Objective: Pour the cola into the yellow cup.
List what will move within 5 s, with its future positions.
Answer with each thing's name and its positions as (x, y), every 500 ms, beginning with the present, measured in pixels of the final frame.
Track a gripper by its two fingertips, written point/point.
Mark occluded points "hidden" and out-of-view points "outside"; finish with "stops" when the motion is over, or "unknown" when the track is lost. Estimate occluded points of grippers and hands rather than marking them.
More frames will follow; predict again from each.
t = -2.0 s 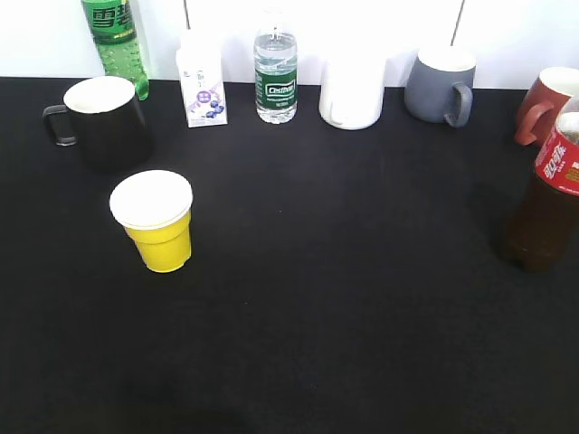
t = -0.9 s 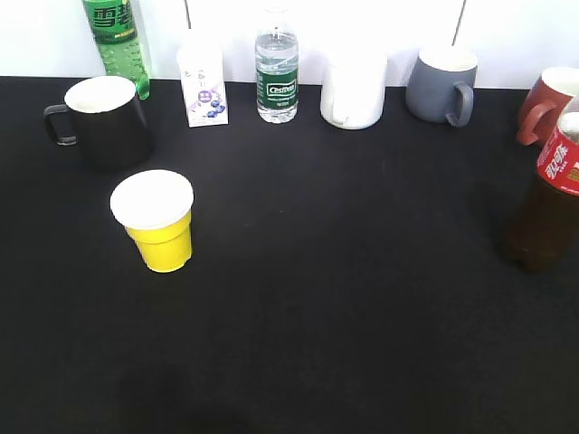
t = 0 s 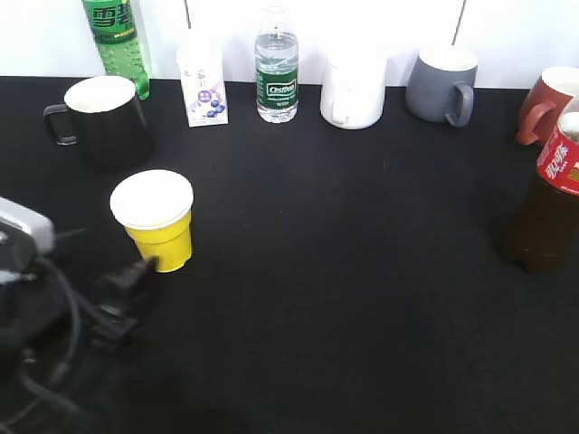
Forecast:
yellow paper cup: (155, 220) (154, 217) (197, 172) (289, 87) (302, 75) stops
robot's left gripper: (89, 246)/(146, 265) (112, 227)/(171, 238) (150, 232)/(186, 242) (286, 108)/(322, 123) (296, 96)/(331, 113) stops
robot's right gripper: outside outside outside outside outside outside outside (577, 283)/outside (531, 261)/outside (535, 230)/outside (525, 180)/outside

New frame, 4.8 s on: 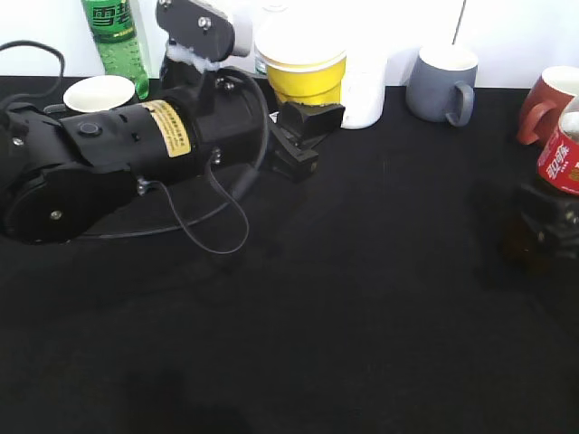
yellow paper cup: (303, 75) (303, 75) (315, 75) (362, 93) (392, 131) (408, 158) (432, 183) (432, 166) (432, 165) (432, 165) (423, 147)
cola bottle with red label: (557, 184) (557, 183) (548, 179) (543, 120) (544, 69) (550, 57) (553, 45) (556, 53) (559, 61) (561, 64) (559, 44)
robot's left gripper: (295, 97)/(331, 114) (295, 98)/(330, 114) (296, 96)/(332, 114) (351, 119)/(387, 143) (375, 156)/(411, 179) (384, 181)/(420, 209) (405, 207)/(442, 237) (401, 189)/(439, 219) (402, 188)/(440, 218) (402, 189)/(440, 218) (398, 171)/(437, 199)
robot's right gripper: (523, 199)/outside (533, 174)/(577, 173) (532, 174)/(577, 173) (515, 135)/(560, 123) (507, 80)/(555, 51) (514, 75)/(565, 33) (529, 55)/outside (543, 63)/outside (547, 66)/outside (549, 67)/outside (542, 65)/outside

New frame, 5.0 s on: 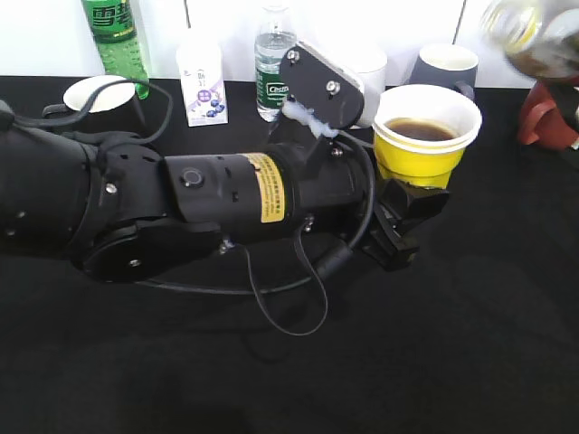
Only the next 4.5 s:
yellow paper cup: (422, 145) (303, 122) (203, 112) (174, 131) (179, 158) stops
cola bottle with red label: (559, 42) (562, 72) (564, 90) (561, 88) (561, 87) (557, 94) (542, 126) stops
robot's left gripper: (397, 170)/(435, 197) (302, 131)/(334, 147) (178, 134)/(209, 144) (169, 155)/(199, 165) (173, 177)/(202, 185) (155, 189)/(194, 198) (93, 176)/(137, 187) (73, 172)/(119, 183) (28, 207)/(80, 211) outside
robot's right gripper: (541, 64)/outside (538, 62)/outside (552, 64)/outside (545, 68)/outside (546, 64)/outside (546, 62)/outside (515, 127)/(555, 128) (517, 173)/(574, 174) outside outside

